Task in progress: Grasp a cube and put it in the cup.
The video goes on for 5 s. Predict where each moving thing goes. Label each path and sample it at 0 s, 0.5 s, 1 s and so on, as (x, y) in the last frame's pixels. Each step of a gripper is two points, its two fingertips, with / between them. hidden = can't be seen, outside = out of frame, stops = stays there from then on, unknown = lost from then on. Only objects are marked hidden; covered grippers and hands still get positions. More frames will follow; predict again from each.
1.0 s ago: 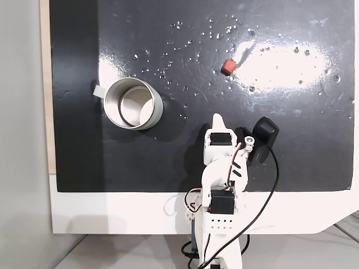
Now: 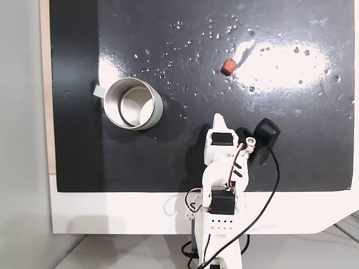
gripper: (221, 116)/(221, 116) (223, 104)/(223, 104) (229, 85)/(229, 85) (227, 74)/(227, 74) (222, 72)/(222, 72) (224, 69)/(224, 69) (230, 70)/(246, 49) (229, 72)/(243, 52) (229, 76)/(242, 57) (228, 76)/(240, 57) (225, 75)/(234, 60)

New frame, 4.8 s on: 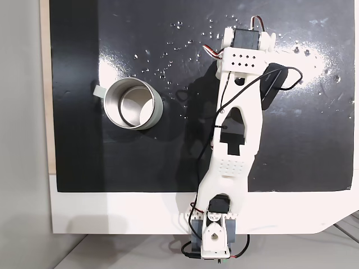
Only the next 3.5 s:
gripper: (227, 75)/(239, 56) (226, 75)/(230, 69) (223, 66)/(227, 60) (226, 63)/(230, 56) (177, 67)/(177, 60) (135, 102)/(131, 96) (130, 116)/(125, 111) (135, 113)/(123, 97)

